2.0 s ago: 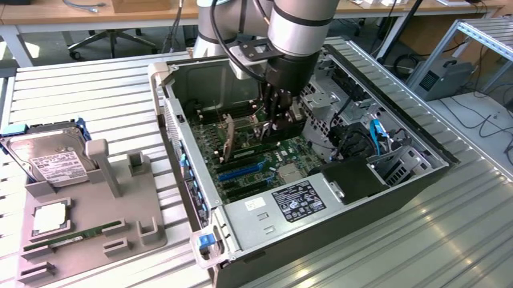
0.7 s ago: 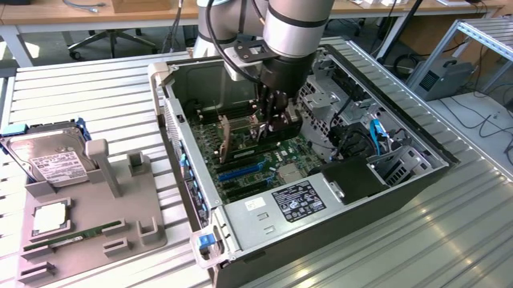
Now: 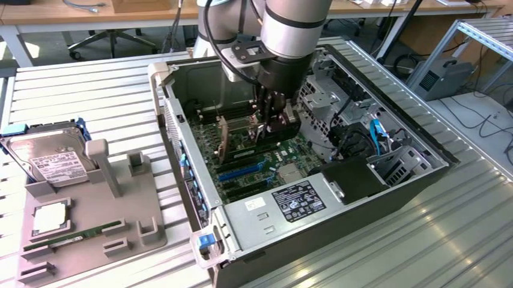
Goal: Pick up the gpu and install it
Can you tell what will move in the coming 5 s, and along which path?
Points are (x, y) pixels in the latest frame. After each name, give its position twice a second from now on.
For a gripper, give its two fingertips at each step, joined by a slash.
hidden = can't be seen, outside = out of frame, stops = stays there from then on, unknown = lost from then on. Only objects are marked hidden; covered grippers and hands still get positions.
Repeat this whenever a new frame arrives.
graphics card with metal bracket: (260, 136) (258, 137) (257, 138) (256, 140) (256, 141) (254, 142) (252, 144) (252, 145) (252, 146) (250, 147) (248, 149)
gripper: (263, 128)/(266, 135) (261, 129)/(265, 136) (261, 130)/(265, 137) (260, 132)/(264, 138) (259, 133)/(262, 140) (257, 135)/(260, 142) (256, 137)/(259, 143) (256, 139)/(260, 145) (255, 140)/(258, 147) (253, 141)/(256, 148) (250, 143)/(254, 150)

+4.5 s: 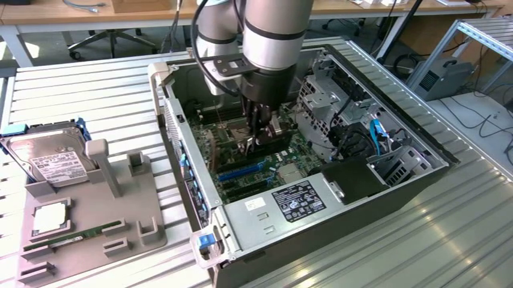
graphics card with metal bracket: (250, 147) (248, 149) (246, 150) (244, 152) (242, 153) (241, 154) (240, 155) (239, 156) stops
gripper: (253, 141)/(256, 148) (250, 143)/(254, 150) (248, 145)/(251, 152) (246, 147)/(249, 154) (244, 148)/(247, 155) (242, 149)/(246, 155) (241, 150)/(244, 157) stops

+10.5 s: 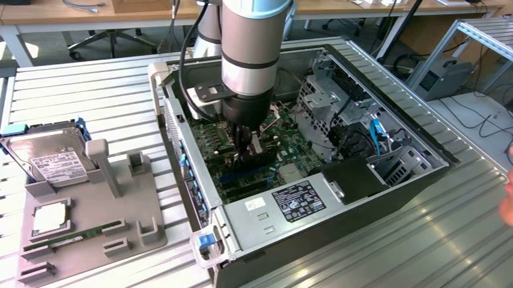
gripper: (239, 159)/(243, 165) (239, 159)/(243, 165) (239, 159)/(243, 166) (239, 160)/(243, 166) (239, 160)/(242, 167) (239, 160)/(242, 167) (238, 157)/(244, 169) (238, 157)/(244, 168) (238, 152)/(245, 164) (238, 145)/(245, 157) (240, 145)/(244, 152)

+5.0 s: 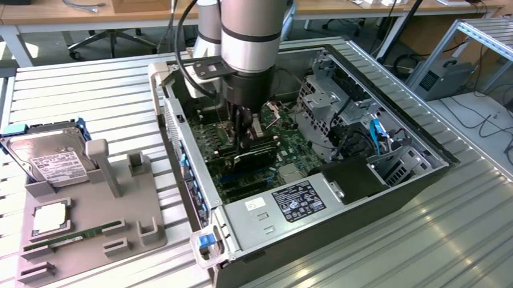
gripper: (240, 145)/(244, 152) (246, 147)/(246, 147) (254, 145)/(254, 145) (256, 145)/(256, 145) (256, 145)/(256, 145) (253, 145)/(254, 145) (246, 151)/(247, 151) (242, 153)/(242, 153) (237, 151)/(238, 151) (232, 153)/(232, 153) (227, 154)/(227, 155)

